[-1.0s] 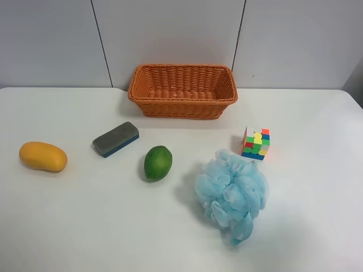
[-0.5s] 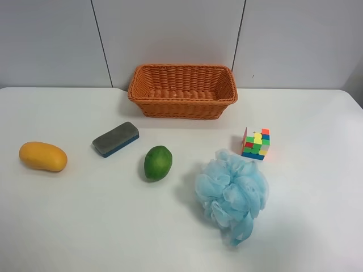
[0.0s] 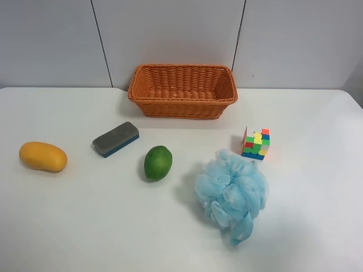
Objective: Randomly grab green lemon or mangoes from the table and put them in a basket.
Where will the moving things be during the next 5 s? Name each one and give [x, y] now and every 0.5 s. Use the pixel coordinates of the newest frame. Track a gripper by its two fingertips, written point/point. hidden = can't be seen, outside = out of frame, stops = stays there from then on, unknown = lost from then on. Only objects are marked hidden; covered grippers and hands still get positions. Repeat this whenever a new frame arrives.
green lemon: [158, 163] [158, 163] [158, 163] [158, 163] [158, 163] [158, 163] [158, 163] [157, 164] [154, 158] [151, 149] [155, 101]
black robot gripper: outside outside outside [59, 135]/[118, 134] [87, 144]/[142, 141] [118, 157]/[168, 155] [131, 166]/[177, 163] [139, 170]/[175, 167] [139, 163]/[172, 161] [137, 153]/[170, 151] [141, 104]/[173, 104]

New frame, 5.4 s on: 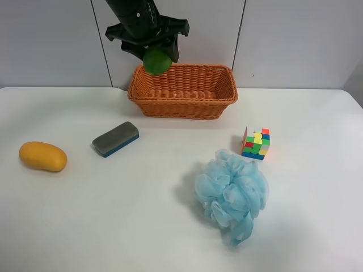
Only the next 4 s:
green lemon: [158, 60] [171, 68] [168, 79] [178, 89] [181, 91] stops
black robot gripper: [143, 61]/[176, 62] [159, 68]/[186, 70] [157, 77]/[182, 80] [150, 74]/[185, 78] [113, 52]/[157, 55] [35, 60]/[88, 64] outside outside outside

